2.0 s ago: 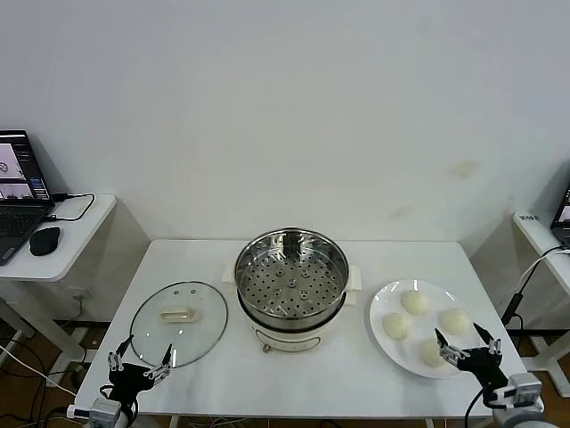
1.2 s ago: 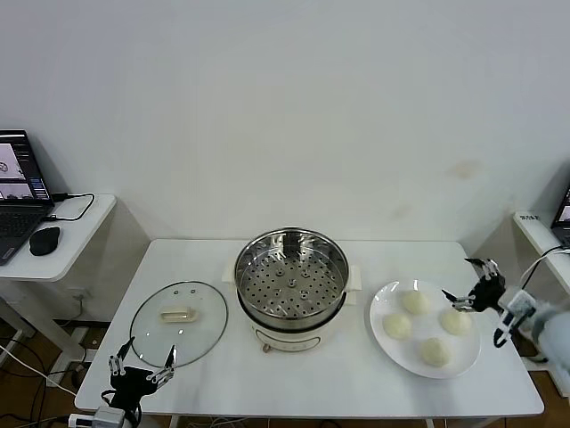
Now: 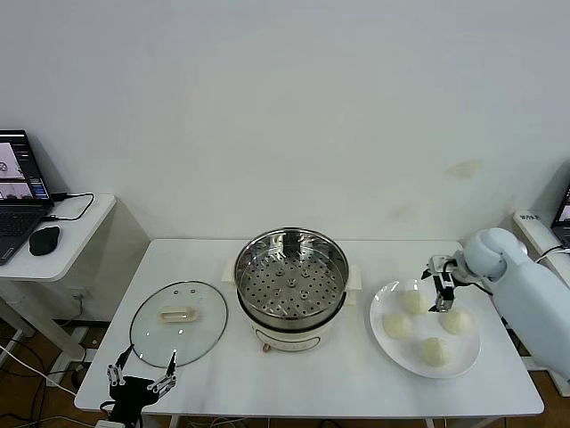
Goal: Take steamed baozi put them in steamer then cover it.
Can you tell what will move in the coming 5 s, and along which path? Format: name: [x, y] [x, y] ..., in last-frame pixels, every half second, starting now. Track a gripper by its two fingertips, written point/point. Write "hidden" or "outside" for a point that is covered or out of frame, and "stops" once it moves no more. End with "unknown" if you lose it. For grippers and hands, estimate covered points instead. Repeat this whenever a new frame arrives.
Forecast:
white baozi: [414, 301] [414, 301] [414, 301] [413, 301] [401, 273] [385, 237] [328, 220] [309, 226] [293, 235] [288, 248] [288, 252]
robot's right gripper: [422, 285]/[428, 315] [419, 287]/[423, 316] [419, 291]/[423, 318] [421, 292]/[423, 313] [416, 264]/[418, 286] [370, 215]/[374, 237] [314, 212]/[330, 232] [298, 220]/[320, 231] [280, 233]/[303, 241] [279, 246]/[301, 253] [276, 246]/[303, 256]

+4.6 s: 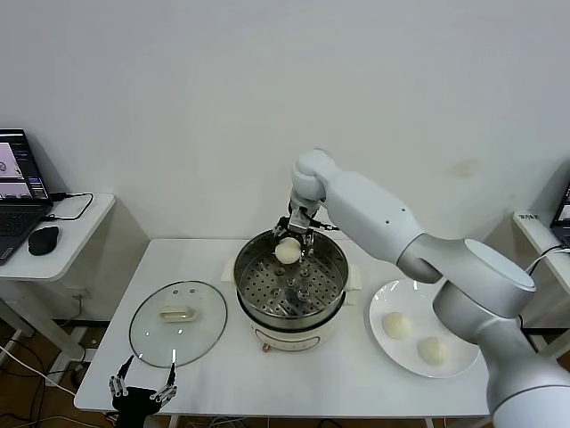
white baozi: [397, 325] [397, 325] [397, 325] [397, 325] [397, 325] [397, 325] [397, 325] [397, 325] [397, 325] [397, 325] [376, 294]
robot's left gripper: [133, 355]/[174, 362] [137, 355]/[176, 362] [139, 353]/[179, 360] [142, 351]/[182, 359] [145, 353]/[185, 360] [145, 358]/[186, 365] [145, 360]/[185, 367] [147, 361]/[187, 368] stops
robot's right gripper: [278, 247]/[300, 255] [276, 245]/[304, 256] [283, 224]/[309, 245] [343, 210]/[354, 243] [398, 249]/[404, 283] [405, 290]/[410, 322] [398, 304]/[404, 335] [397, 312]/[403, 342] [398, 312]/[404, 342] [398, 315]/[403, 340] [402, 306]/[406, 328]

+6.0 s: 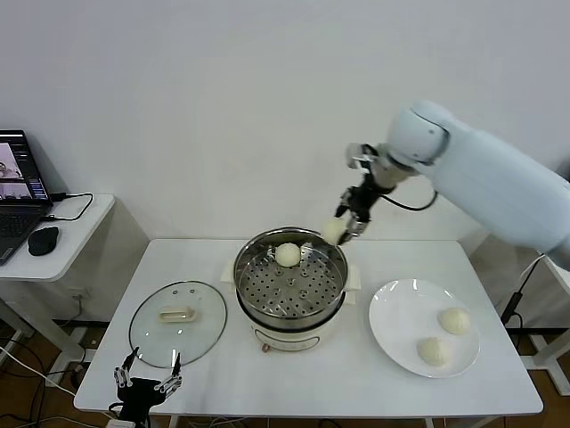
white baozi: [335, 230] [311, 247] [287, 264] [266, 278] [264, 283] stops
robot's left gripper: [139, 346]/[179, 353] [140, 340]/[181, 346] [143, 338]/[184, 343] [143, 337]/[184, 343] [142, 336]/[183, 341] [141, 337]/[182, 343] [143, 340]/[183, 346] [146, 344]/[186, 350] [148, 345]/[187, 351] stops
robot's right gripper: [322, 221]/[325, 243] [280, 242]/[284, 263] [272, 263]/[276, 283] [267, 270]/[270, 291] [267, 261]/[271, 290] [316, 234]/[321, 264] [388, 250]/[396, 282] [416, 293]/[426, 325] [428, 319]/[438, 351] [434, 333]/[445, 365] [433, 335]/[444, 367]

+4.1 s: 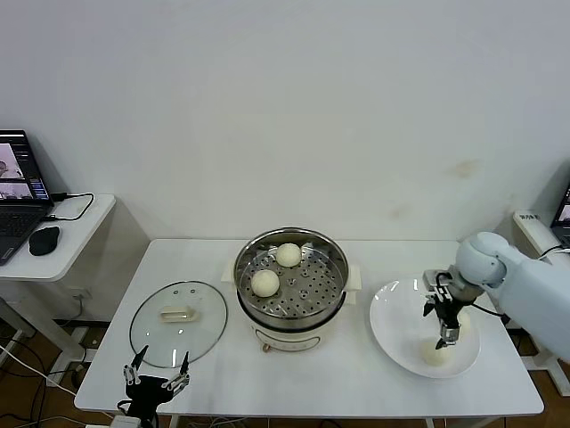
white baozi: [435, 351] [435, 351] [435, 351] [435, 351] [434, 350] [426, 320] [392, 283] [338, 250] [312, 256] [297, 276] [291, 294]
robot's right gripper: [429, 321]/[439, 353] [434, 334]/[445, 366] [432, 335]/[443, 366] [433, 338]/[444, 370] [435, 343]/[442, 364] [431, 316]/[436, 335] [378, 250]/[386, 269] [323, 234]/[340, 249] [291, 256]/[313, 263] [288, 280]/[311, 281] [279, 298]/[302, 296]

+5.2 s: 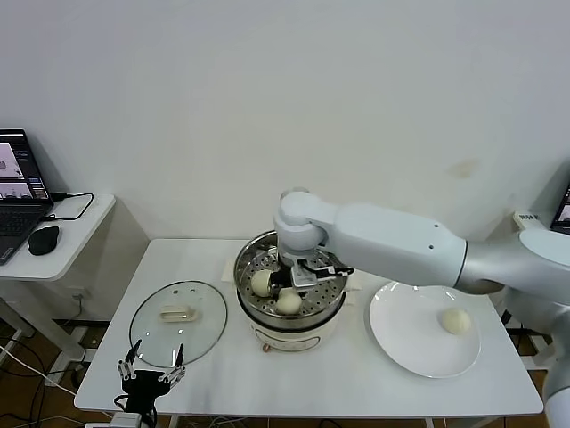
robot's left gripper: [141, 339]/[182, 344] [142, 340]/[182, 344] [144, 339]/[184, 344] [148, 335]/[189, 341] [151, 339]/[191, 345] [150, 342]/[190, 349] [148, 347]/[188, 353] [151, 345]/[190, 352] [152, 345]/[191, 351] stops
robot's right gripper: [277, 305]/[300, 303] [274, 309]/[305, 308] [279, 269]/[315, 279] [350, 227]/[370, 258] [420, 253]/[429, 285] [446, 289]/[452, 320] [450, 298]/[457, 328] [451, 303]/[458, 332] [454, 306]/[462, 335] [455, 309]/[463, 338] [456, 308]/[461, 330]

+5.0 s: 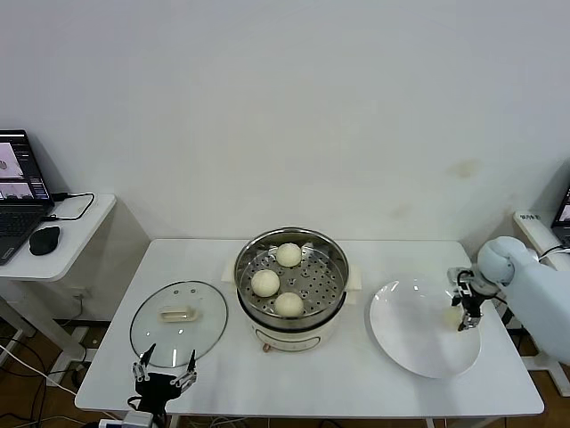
white baozi: [455, 317] [435, 286] [383, 244] [339, 239] [320, 259] [318, 271] [319, 275] stops
robot's left gripper: [156, 343]/[194, 350] [155, 338]/[193, 345] [149, 331]/[189, 337] [149, 327]/[189, 333] [148, 327]/[188, 333] [149, 327]/[189, 333] [149, 327]/[189, 332] [146, 328]/[186, 333] [142, 326]/[183, 331] [142, 320]/[182, 327] [146, 305]/[176, 323]
robot's right gripper: [456, 308]/[461, 330] [433, 271]/[437, 293] [377, 227]/[381, 249] [333, 232]/[338, 254] [318, 253]/[324, 274] [318, 264]/[324, 285] [319, 253]/[326, 281] [318, 200]/[317, 233] [364, 166]/[342, 194] [429, 212]/[396, 225] [459, 261]/[423, 265]

